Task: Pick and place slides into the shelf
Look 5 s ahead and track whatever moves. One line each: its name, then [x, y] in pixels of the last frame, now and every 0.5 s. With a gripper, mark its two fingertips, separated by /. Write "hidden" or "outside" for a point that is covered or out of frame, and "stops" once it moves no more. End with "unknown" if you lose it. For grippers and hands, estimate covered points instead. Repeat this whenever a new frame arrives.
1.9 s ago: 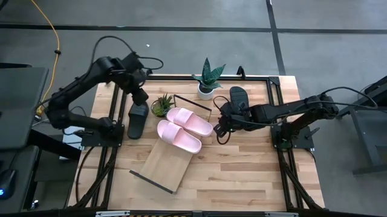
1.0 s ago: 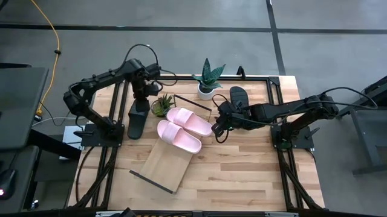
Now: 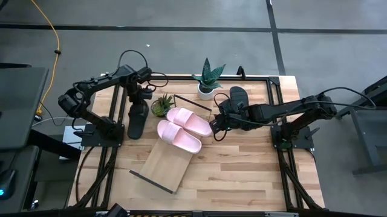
robot's left gripper: [141, 108]/[141, 112] [140, 105]/[140, 109] [142, 103]/[141, 107] [139, 104]/[139, 108] [138, 106]/[138, 110] [138, 100]/[139, 104] [136, 99]/[139, 103] [129, 100]/[132, 105] [135, 100]/[136, 105] [136, 101]/[137, 106] [138, 111]/[138, 115]
robot's right gripper: [215, 115]/[220, 112] [209, 121]/[213, 118] [208, 121]/[212, 118] stops

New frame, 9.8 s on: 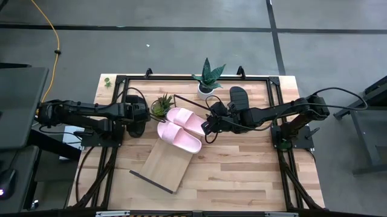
black slide sandal: [138, 117] [138, 115] [138, 112] [137, 106] [137, 100] [138, 98] [144, 110] [153, 122] [155, 120] [158, 117] [166, 113]
robot's left gripper: [137, 109]/[137, 111] [137, 109]/[137, 109] [136, 103]/[136, 103] [136, 96]/[136, 96] [133, 90]/[133, 90] [136, 86]/[136, 86] [148, 99]/[148, 99] [156, 116]/[156, 116] [157, 115]/[157, 115] [160, 109]/[160, 109] [167, 112]/[167, 112]
robot's right gripper: [207, 115]/[211, 111] [207, 115]/[211, 111] [207, 115]/[211, 111] [207, 115]/[211, 111] [206, 117]/[211, 114] [206, 121]/[210, 117] [205, 121]/[210, 118] [200, 127]/[204, 124] [212, 114]/[215, 112] [240, 98]/[241, 98] [216, 109]/[216, 110]

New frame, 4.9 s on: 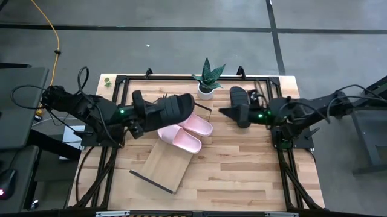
black slide sandal: [166, 112] [169, 117] [173, 122] [174, 123] [174, 123] [175, 120] [185, 115] [193, 118] [185, 133] [172, 148] [165, 159]
robot's left gripper: [165, 108]/[165, 108] [173, 118]/[173, 118] [173, 119]/[173, 119] [173, 119]/[173, 119] [173, 119]/[173, 119] [173, 118]/[173, 119] [172, 109]/[171, 111] [159, 93]/[160, 98] [141, 80]/[144, 86] [139, 89]/[141, 96] [138, 93]/[138, 100]
robot's right gripper: [220, 109]/[221, 109] [210, 109]/[212, 111] [204, 113]/[206, 115] [197, 116]/[199, 116] [198, 115]/[198, 116] [199, 114]/[199, 114] [210, 107]/[210, 107] [223, 112]/[224, 112] [210, 134]/[210, 134] [195, 152]/[195, 152] [188, 163]/[188, 163]

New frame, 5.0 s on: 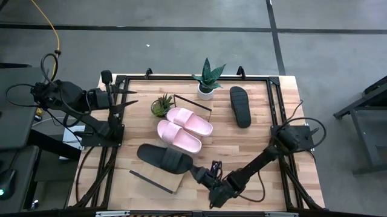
black slide sandal: [165, 159] [163, 164] [160, 169] [159, 173] [160, 174] stops
robot's left gripper: [138, 93]/[138, 100] [137, 96]/[138, 102] [138, 101]/[138, 107] stops
robot's right gripper: [188, 163]/[188, 163] [181, 173]/[181, 173] [181, 178]/[181, 178] [181, 178]/[181, 178] [181, 178]/[181, 178] [181, 177]/[181, 177] [181, 177]/[182, 178] [180, 179]/[182, 180] [179, 182]/[183, 184] [183, 183]/[188, 185] [190, 170]/[196, 169]

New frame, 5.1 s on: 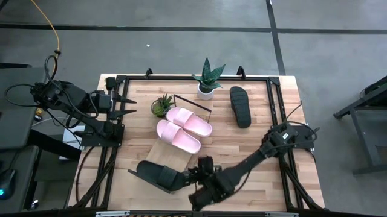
robot's right gripper: [190, 168]/[196, 167] [193, 153]/[196, 151] [176, 143]/[177, 143] [165, 147]/[165, 147] [166, 149]/[166, 149] [169, 146]/[169, 146] [172, 143]/[172, 143] [174, 142]/[174, 142] [169, 144]/[169, 144] [196, 136]/[201, 134] [222, 119]/[229, 116]

